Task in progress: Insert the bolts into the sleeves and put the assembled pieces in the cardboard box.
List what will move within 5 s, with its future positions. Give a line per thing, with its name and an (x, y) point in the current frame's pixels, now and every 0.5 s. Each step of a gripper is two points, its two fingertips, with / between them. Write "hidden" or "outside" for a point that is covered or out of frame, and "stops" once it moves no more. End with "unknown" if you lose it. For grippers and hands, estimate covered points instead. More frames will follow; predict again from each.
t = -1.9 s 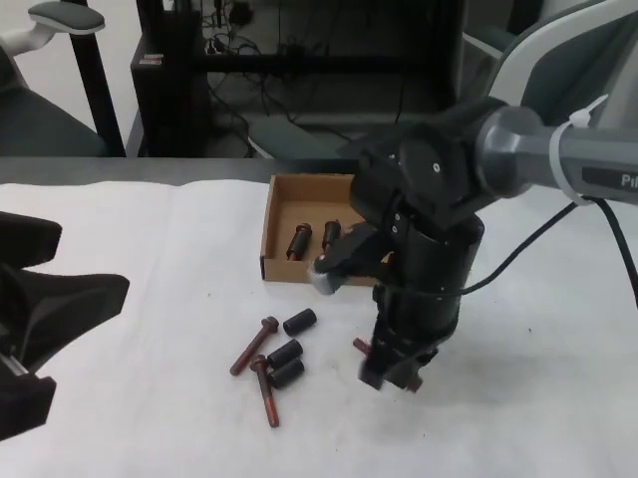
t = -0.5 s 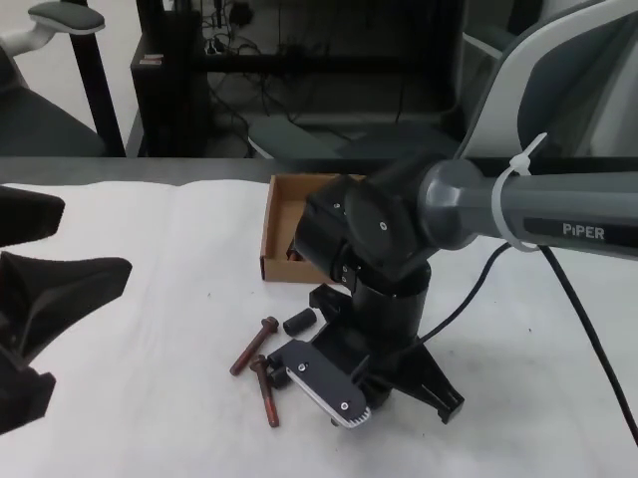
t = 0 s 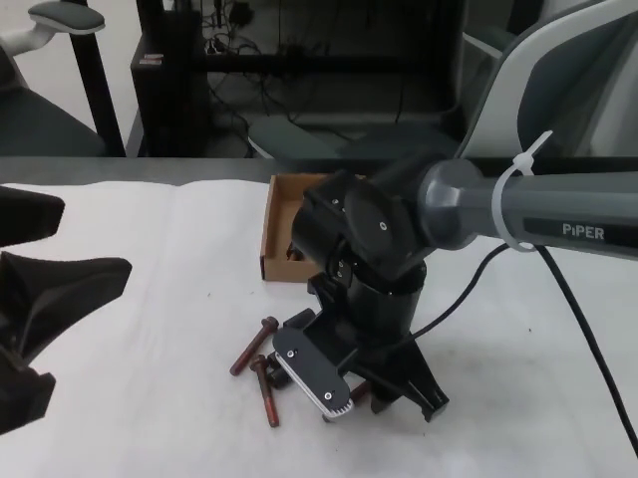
rusty bolt: (353, 396) (353, 396) (353, 396) (352, 396) (349, 393) (348, 392) (346, 390) (346, 390) (346, 390) (348, 382) (368, 350)
robot's left gripper: (47, 214)/(110, 277) (39, 287)/(99, 345) (38, 299)/(97, 357) (38, 299)/(98, 357) (38, 299)/(98, 357) (38, 298)/(97, 358) (38, 299)/(97, 358) (38, 298)/(97, 358) (41, 281)/(101, 342) (41, 281)/(101, 342) (39, 310)/(95, 375)
robot's right gripper: (382, 405)/(345, 365) (340, 408)/(339, 354) (329, 353)/(388, 361) (334, 368)/(371, 401) (323, 380)/(346, 402) (307, 367)/(344, 406) (320, 373)/(356, 408) (342, 365)/(377, 400) (339, 373)/(373, 406) (346, 381)/(355, 389) (346, 329)/(356, 334)

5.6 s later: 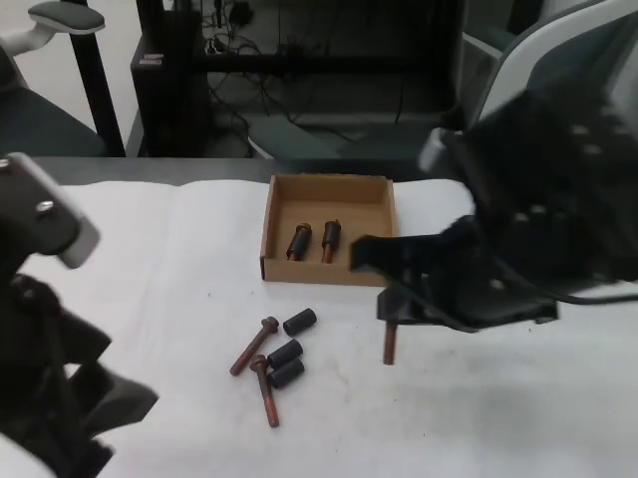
rusty bolt: (392, 312) (439, 350) (443, 344) (441, 348) stops
robot's left gripper: (97, 344)/(141, 401) (206, 357)/(241, 416) (257, 325)/(295, 380) (260, 347)/(296, 398) (276, 352)/(305, 391) (268, 374)/(296, 412) (282, 349)/(309, 388) (285, 349)/(311, 387) (287, 352)/(312, 391) (284, 364)/(310, 401) (280, 373)/(301, 405)
robot's right gripper: (388, 309)/(400, 312) (432, 341)/(444, 342) (437, 330)/(448, 331) (434, 334)/(445, 335) stops

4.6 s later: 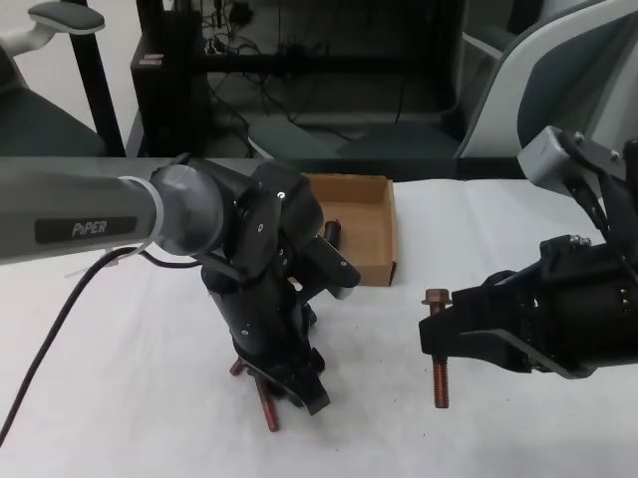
black sleeve: (285, 382) (284, 385) (283, 388) (288, 395) (300, 395) stops
robot's left gripper: (284, 364)/(310, 401) (280, 374)/(300, 404) (285, 378)/(306, 408) (286, 376)/(310, 412) (285, 367)/(313, 409) (295, 371)/(321, 412) (310, 381)/(335, 425) (313, 373)/(337, 418) (297, 363)/(322, 405) (290, 373)/(315, 415) (305, 381)/(330, 425)

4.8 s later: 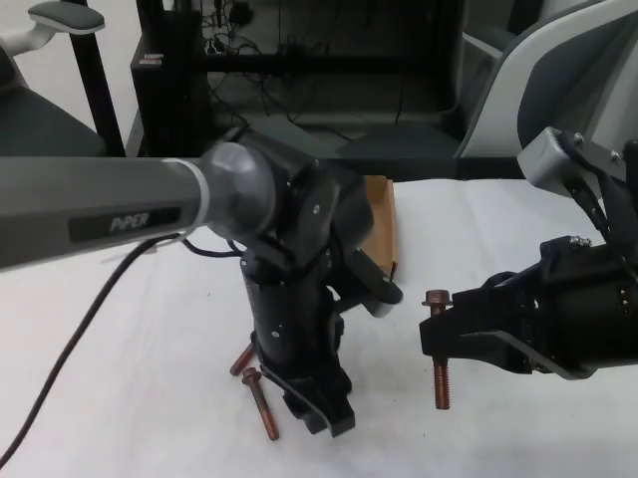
rusty bolt: (440, 350) (440, 350) (440, 350) (440, 350) (440, 350) (440, 349) (445, 336) (453, 258) (412, 182) (371, 161) (350, 168)
black sleeve: (302, 394) (302, 394) (302, 394) (302, 394) (302, 396) (301, 395) (292, 382) (284, 354) (311, 320) (331, 289) (320, 273)
robot's left gripper: (302, 383)/(327, 427) (297, 375)/(323, 417) (300, 374)/(326, 417) (306, 372)/(332, 414) (301, 390)/(327, 430) (307, 395)/(318, 412) (301, 362)/(313, 380) (267, 349)/(281, 372) (314, 281)/(330, 306) (321, 282)/(338, 297) (300, 256)/(317, 268)
robot's right gripper: (433, 336)/(443, 337) (433, 336)/(443, 337) (433, 336)/(443, 337) (433, 336)/(443, 337) (433, 336)/(443, 337) (433, 337)/(443, 337) (443, 325)/(453, 325) (448, 239)/(457, 242) (414, 141)/(422, 148) (360, 152)/(368, 159) (335, 160)/(343, 166)

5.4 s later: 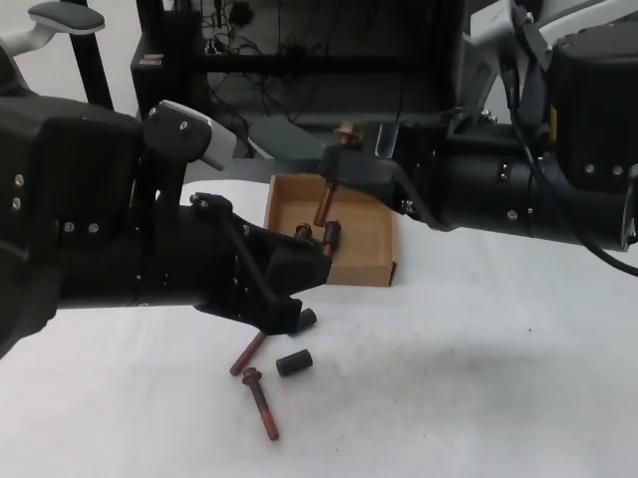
rusty bolt: (334, 174) (330, 177) (321, 182) (324, 184) (323, 194) (321, 208) (315, 222) (316, 220) hidden (288, 265) (286, 263)
black sleeve: (311, 260) (313, 260) (312, 256) (312, 256) (311, 255) (310, 255) (310, 254) (312, 248) hidden (291, 258) (288, 257)
robot's left gripper: (304, 257)/(321, 269) (307, 257)/(324, 268) (308, 253)/(326, 264) (308, 253)/(326, 264) (308, 253)/(326, 264) (307, 252)/(324, 263) (305, 243)/(323, 254) (306, 237)/(324, 248) (302, 234)/(320, 245) (291, 253)/(309, 265) (284, 248)/(302, 261)
robot's right gripper: (332, 163)/(341, 167) (326, 168)/(335, 171) (319, 172)/(328, 175) (323, 173)/(333, 175) (322, 186)/(332, 187) (310, 195)/(321, 196) (303, 218)/(315, 218) (288, 219)/(320, 219) (249, 215)/(309, 218) (318, 176)/(375, 185) (327, 199)/(384, 206)

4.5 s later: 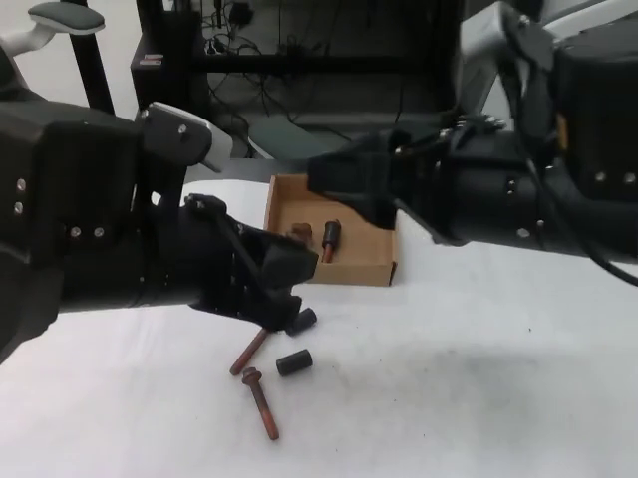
rusty bolt: (288, 265) (286, 263) (269, 242) (318, 187) (317, 217) (317, 236) stops
black sleeve: (291, 258) (288, 257) (272, 235) (321, 180) (320, 210) (319, 229) (317, 232) stops
bolt with black sleeve: hidden hidden (298, 245) (298, 245) (298, 245) (295, 244) (287, 243) (279, 242) stops
robot's left gripper: (291, 253)/(309, 265) (284, 248)/(302, 261) (277, 225)/(293, 236) (327, 174)/(341, 181) (335, 208)/(348, 215) (316, 220)/(349, 235) (286, 165)/(326, 178) (227, 171)/(265, 184) (168, 276)/(214, 289) (161, 308)/(212, 323) (132, 355)/(188, 372)
robot's right gripper: (318, 176)/(375, 185) (327, 199)/(384, 206) (365, 294)/(423, 291) (378, 339)/(433, 327) (381, 360)/(433, 340) (381, 360)/(432, 340) (383, 361)/(435, 341) (388, 349)/(438, 328) (388, 350)/(437, 329) (390, 344)/(443, 328) (439, 361)/(492, 341)

